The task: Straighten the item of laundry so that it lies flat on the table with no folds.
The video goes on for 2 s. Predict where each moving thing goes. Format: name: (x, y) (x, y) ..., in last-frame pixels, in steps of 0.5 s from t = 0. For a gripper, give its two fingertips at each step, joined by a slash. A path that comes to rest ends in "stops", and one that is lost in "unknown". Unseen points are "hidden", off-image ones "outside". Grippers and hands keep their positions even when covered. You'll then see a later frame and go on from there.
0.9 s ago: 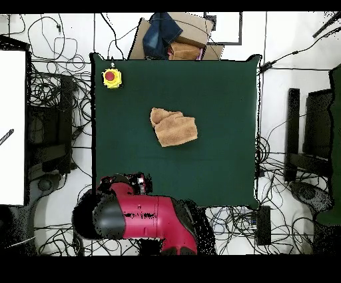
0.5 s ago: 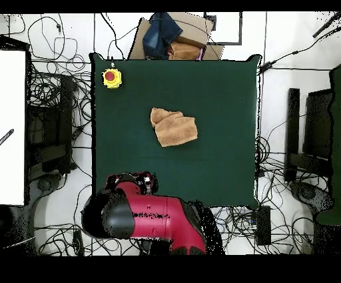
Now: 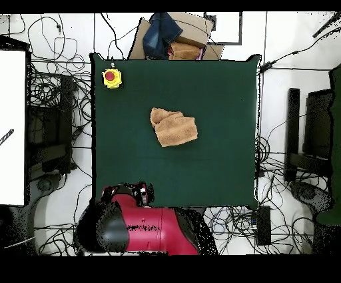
robot gripper: (127, 191)/(141, 191) (111, 210)/(125, 208) (106, 213)/(120, 210) (103, 194)/(117, 191) (104, 169)/(118, 167)

